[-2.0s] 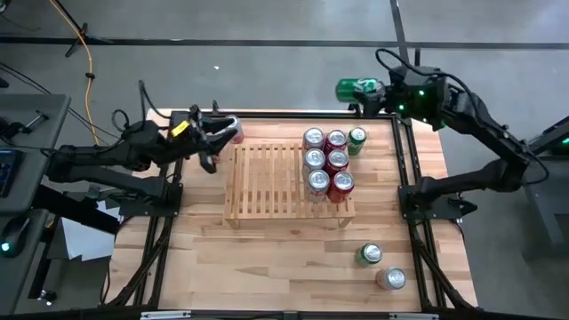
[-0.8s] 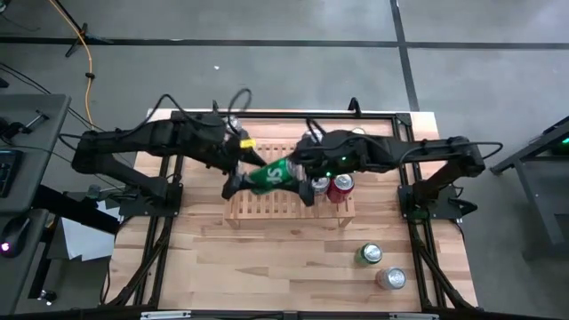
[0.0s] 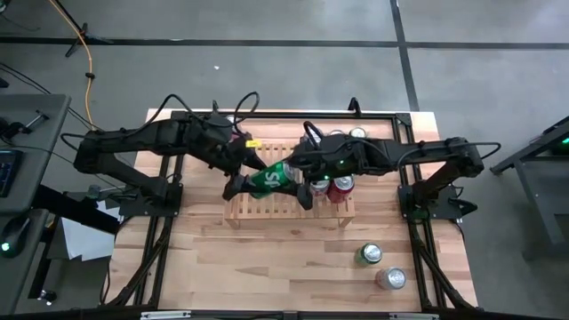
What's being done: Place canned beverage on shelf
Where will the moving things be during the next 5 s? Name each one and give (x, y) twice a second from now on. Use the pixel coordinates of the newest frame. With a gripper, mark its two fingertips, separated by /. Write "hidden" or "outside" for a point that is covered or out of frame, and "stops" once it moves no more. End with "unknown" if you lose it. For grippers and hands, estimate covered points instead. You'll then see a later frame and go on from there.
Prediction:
green Sprite can: (271, 179) (269, 171) (268, 166) (268, 166) (256, 159) (242, 140) (249, 139) (252, 138) (260, 138) (271, 134) (274, 136)
robot's left gripper: (269, 174)/(267, 192) (271, 165)/(269, 186) (272, 163)/(270, 187) (272, 165)/(271, 185) (258, 154)/(259, 172) (254, 134)/(253, 146) (263, 133)/(265, 148) (265, 135)/(268, 150) (266, 137)/(270, 152) (256, 135)/(260, 154) (248, 124)/(255, 143)
robot's right gripper: (272, 182)/(274, 163) (270, 177)/(272, 158) (269, 176)/(271, 157) (270, 178)/(272, 158) (285, 167)/(288, 140) (283, 159)/(288, 133) (255, 140)/(266, 122) (244, 141)/(256, 124) (248, 136)/(258, 125) (267, 129)/(278, 116) (268, 129)/(283, 119)

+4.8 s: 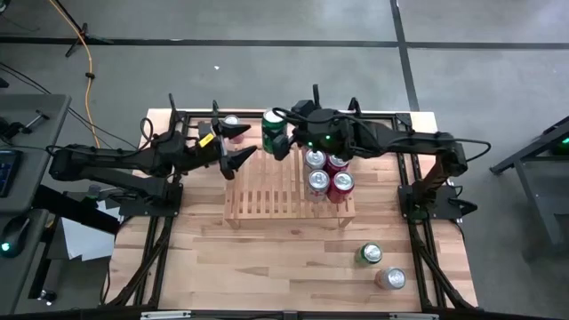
green Sprite can: (274, 132) (274, 143) (271, 145) (270, 146) (267, 140) (253, 145) (245, 149) (245, 150) (240, 139) (263, 148) (280, 150)
robot's left gripper: (251, 127)/(257, 146) (244, 121)/(251, 140) (242, 120)/(248, 139) (242, 120)/(249, 140) (234, 121)/(240, 141) (242, 140)/(243, 161) (249, 144)/(248, 166) (256, 149)/(254, 166) (246, 137)/(250, 153) (264, 144)/(269, 158) (283, 147)/(288, 162)
robot's right gripper: (265, 126)/(279, 115) (265, 138)/(282, 129) (263, 144)/(280, 136) (261, 145)/(278, 136) (259, 137)/(274, 123) (244, 147)/(252, 129) (237, 152)/(240, 134) (237, 156)/(240, 137) (258, 150)/(264, 127) (290, 146)/(301, 124) (299, 141)/(312, 119)

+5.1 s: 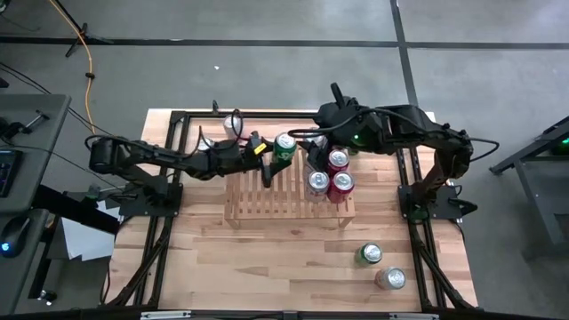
robot's left gripper: (285, 147)/(290, 161) (291, 146)/(296, 160) (290, 144)/(298, 161) (288, 139)/(295, 157) (277, 122)/(285, 142) (265, 133)/(270, 149) (272, 156)/(272, 156) (279, 162)/(279, 162) (282, 158)/(282, 158) (266, 154)/(266, 154) (223, 121)/(223, 121)
robot's right gripper: (299, 141)/(312, 120) (298, 145)/(311, 122) (298, 146)/(311, 123) (298, 146)/(311, 123) (298, 146)/(311, 123) (300, 147)/(312, 124) (306, 145)/(319, 122) (311, 145)/(324, 122) (311, 145)/(324, 122) (323, 145)/(336, 122) (373, 105)/(394, 92)

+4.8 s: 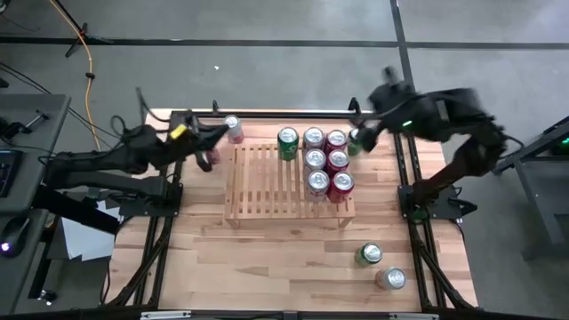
green Sprite can: (356, 141) (356, 141) (356, 141) (356, 141) (356, 141) (362, 129) (369, 116) (356, 106) (311, 123) (282, 158) (276, 166)
robot's left gripper: (231, 127)/(231, 127) (229, 120)/(229, 120) (229, 117)/(229, 117) (228, 115)/(229, 117) (226, 112)/(229, 118) (226, 111)/(230, 119) (223, 108)/(228, 116) (223, 106)/(229, 117) (259, 123)/(260, 146) (271, 148)/(268, 172) (281, 170)/(276, 191)
robot's right gripper: (350, 120)/(368, 100) (375, 101)/(397, 96) (367, 105)/(385, 110) (354, 123)/(371, 129) (350, 128)/(367, 134) (348, 133)/(365, 138) (362, 138)/(378, 138) (364, 89)/(379, 86) (306, 130)/(310, 117) (282, 162)/(284, 145) (275, 169)/(277, 153)

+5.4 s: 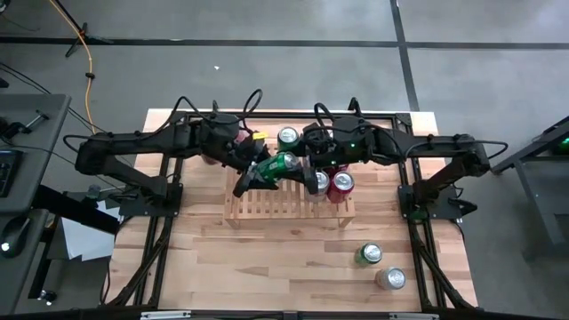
green Sprite can: (276, 167) (270, 162) (264, 156) (259, 152) (259, 150) (263, 153) (267, 156) (269, 159) (272, 163) (274, 166) (275, 169)
robot's left gripper: (281, 171)/(277, 187) (260, 150)/(260, 167) (258, 136)/(258, 151) (275, 152)/(272, 166) (274, 147)/(273, 163) (276, 149)/(277, 167) (276, 148)/(279, 166) (250, 138)/(255, 159) (233, 128)/(238, 148) stops
robot's right gripper: (275, 170)/(277, 155) (286, 155)/(291, 135) (272, 150)/(278, 131) (264, 156)/(268, 135) (264, 156)/(268, 135) (257, 157)/(261, 137) (257, 154)/(262, 138) (272, 156)/(279, 140) (263, 165)/(273, 150) stops

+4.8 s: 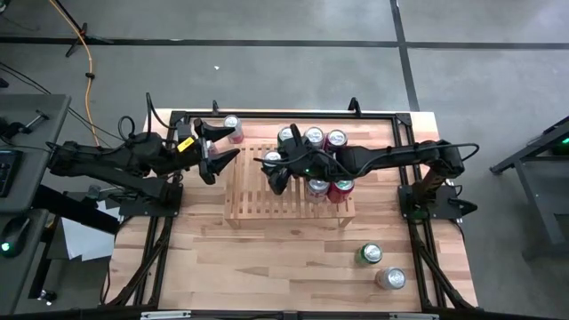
green Sprite can: (275, 167) (276, 171) (276, 171) (276, 171) (277, 171) (280, 166) (285, 164) stops
robot's left gripper: (235, 129)/(240, 149) (235, 129)/(240, 149) (237, 132)/(243, 153) (262, 159)/(269, 179) (278, 160)/(284, 180) (280, 154)/(287, 170) (294, 161)/(300, 178) (288, 152)/(296, 169) (287, 151)/(296, 170) (289, 151)/(299, 170) (281, 137)/(291, 159)
robot's right gripper: (263, 168)/(274, 154) (259, 167)/(272, 150) (271, 140)/(283, 122) (307, 123)/(320, 104) stops

